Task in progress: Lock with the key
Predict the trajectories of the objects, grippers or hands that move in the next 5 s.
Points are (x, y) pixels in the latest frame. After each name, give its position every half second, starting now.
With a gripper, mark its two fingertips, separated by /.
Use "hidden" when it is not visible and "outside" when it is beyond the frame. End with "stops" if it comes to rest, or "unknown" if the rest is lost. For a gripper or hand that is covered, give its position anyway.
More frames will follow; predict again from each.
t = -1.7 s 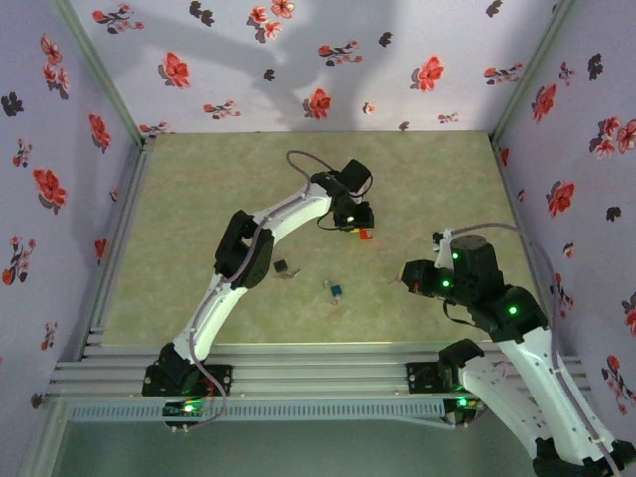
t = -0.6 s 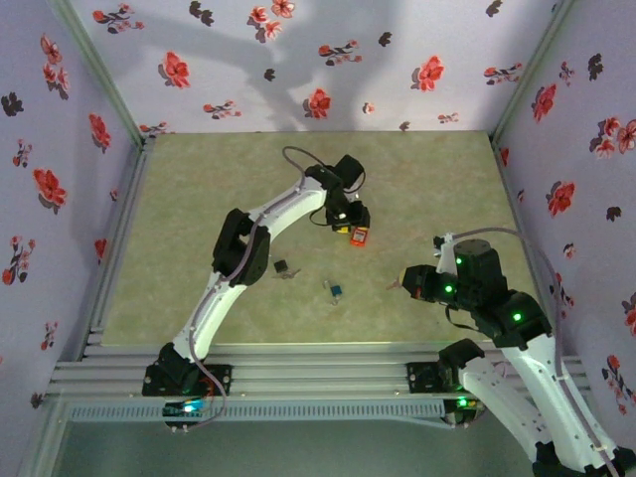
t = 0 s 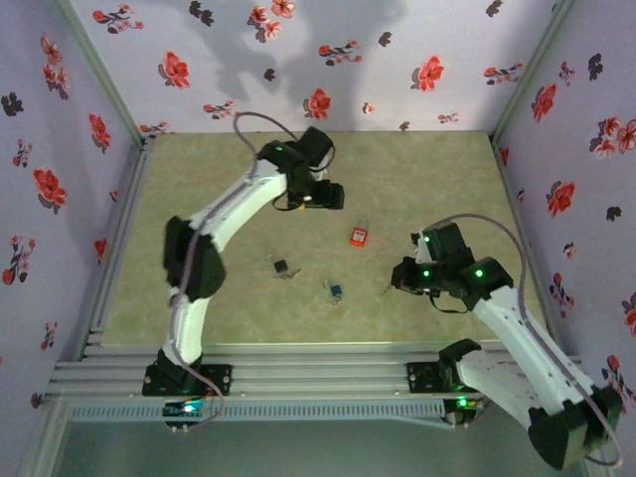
small metal key: (388, 288) (384, 274) (380, 260) (377, 245) stops
robot's left gripper: (308, 206)/(336, 206) (242, 222)/(280, 230) (224, 215)/(264, 225) (216, 212)/(257, 223) stops
robot's right gripper: (394, 278)/(394, 278) (387, 262)/(387, 262) (376, 245)/(376, 245) (378, 239)/(378, 239) (373, 237)/(373, 237) (373, 236)/(373, 236) (373, 235)/(374, 235) (374, 237)/(376, 238) (373, 236)/(378, 238) (373, 224)/(387, 229) (361, 224)/(397, 228)

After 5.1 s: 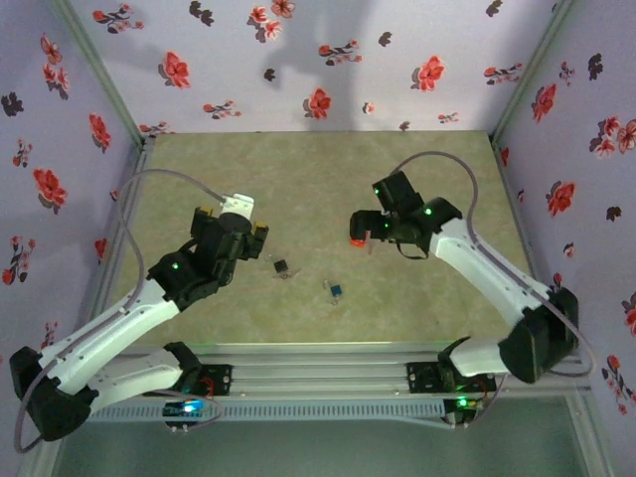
robot's left gripper: (213, 211)/(255, 223) (203, 216)/(247, 225) (199, 229)/(242, 239) stops
robot's right gripper: (360, 228)/(397, 230) (363, 262)/(402, 260) (341, 287)/(378, 278) (320, 292)/(357, 280) (317, 288)/(354, 277) (320, 288)/(352, 280) (329, 297)/(351, 290) (331, 296)/(348, 290) (331, 292)/(346, 287) (332, 292)/(344, 288) (332, 292)/(340, 289)

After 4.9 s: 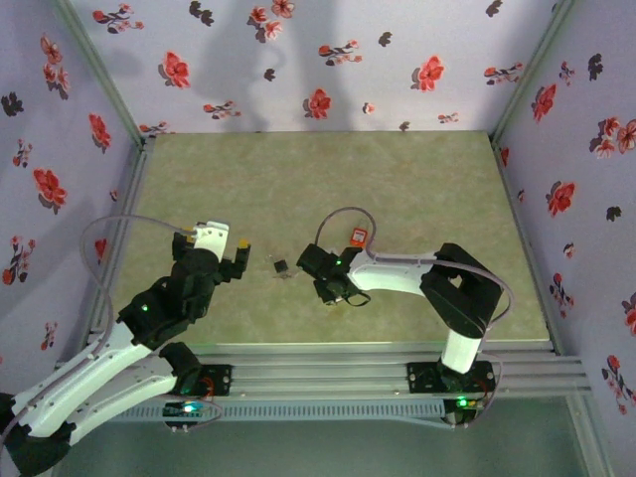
robot's left gripper: (196, 229)/(239, 239) (198, 231)/(240, 241) (204, 227)/(247, 238) (208, 264)/(245, 261) (236, 280)/(266, 270) (260, 281)/(288, 269) (282, 280)/(307, 267) (299, 281)/(316, 271) (306, 281)/(317, 275) (311, 279)/(317, 275) (314, 278)/(318, 276)
robot's right gripper: (332, 292)/(340, 289) (333, 291)/(339, 289) (335, 289)/(341, 287) (335, 289)/(341, 287) (338, 290)/(343, 289) (333, 289)/(338, 288) (326, 288)/(331, 286) (323, 288)/(328, 286) stops

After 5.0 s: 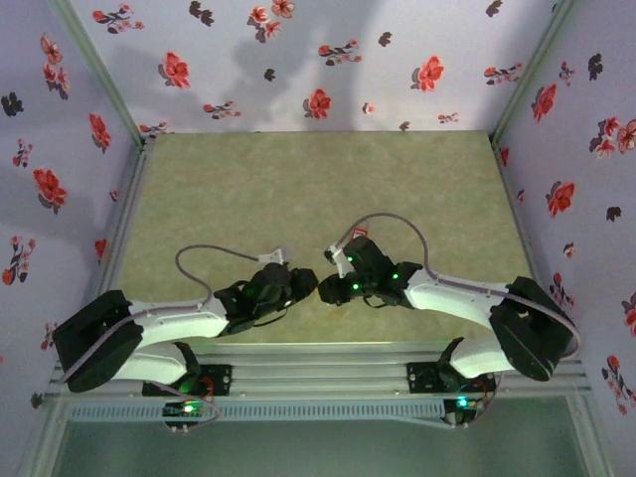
robot's left gripper: (314, 278)/(318, 276) (311, 278)/(315, 275) (310, 277)/(312, 276) (311, 277)/(312, 276) (312, 276)/(312, 275) (314, 275)/(314, 275) (304, 272)/(305, 272) (298, 273)/(299, 272) (301, 277)/(301, 277) (306, 280)/(307, 280) (306, 279)/(307, 278)
robot's right gripper: (319, 291)/(324, 289) (318, 292)/(322, 290) (317, 293)/(322, 291) (318, 293)/(323, 291) (319, 293)/(323, 290) (319, 293)/(325, 290) (316, 293)/(329, 286) (312, 296)/(324, 288) (308, 304)/(318, 297) (310, 299)/(318, 294) (309, 298)/(315, 293)

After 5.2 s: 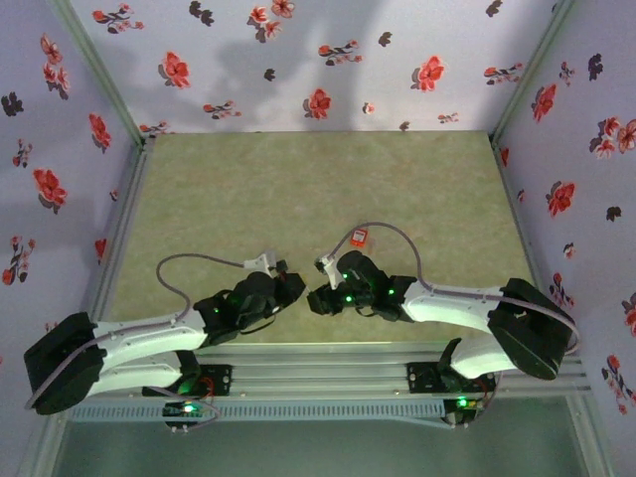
robot's left gripper: (305, 279)/(305, 279) (297, 284)/(298, 283) (296, 283)/(296, 283) (296, 283)/(297, 283) (297, 284)/(298, 283) (297, 284)/(298, 284) (292, 283)/(293, 283) (294, 282)/(295, 281) (296, 281)/(297, 281) stops
robot's right gripper: (309, 299)/(315, 294) (305, 302)/(313, 296) (302, 308)/(310, 302) stops

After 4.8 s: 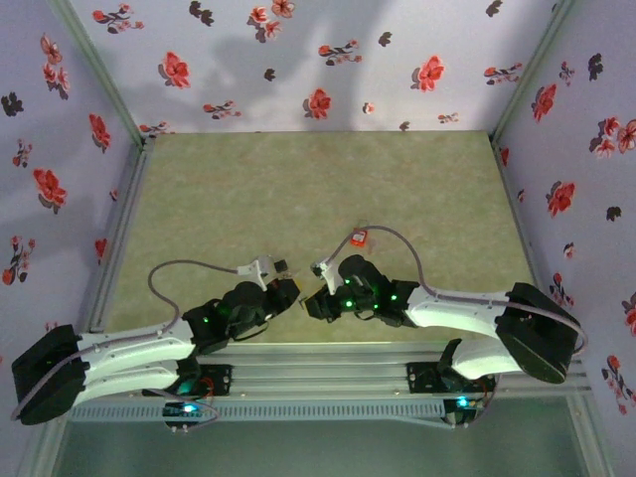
blue padlock: (302, 299) (301, 299) (300, 302) (298, 311) (298, 317) (302, 313) (301, 318) (298, 321) (297, 324) stops
robot's left gripper: (300, 284)/(301, 284) (299, 284)/(299, 283) (297, 285)/(297, 285) (293, 289)/(293, 289) (287, 291)/(288, 291) (276, 291)/(285, 288) (281, 308)/(289, 310) (280, 317)/(287, 320) (281, 317)/(289, 320) (286, 310)/(291, 312) (288, 318)/(293, 320)
robot's right gripper: (304, 304)/(307, 301) (305, 302)/(306, 301) (305, 305)/(306, 304) (305, 307)/(305, 306) (304, 314)/(304, 314) (310, 308)/(310, 308) (307, 315)/(307, 315) (304, 318)/(304, 318) (303, 322)/(303, 322) stops

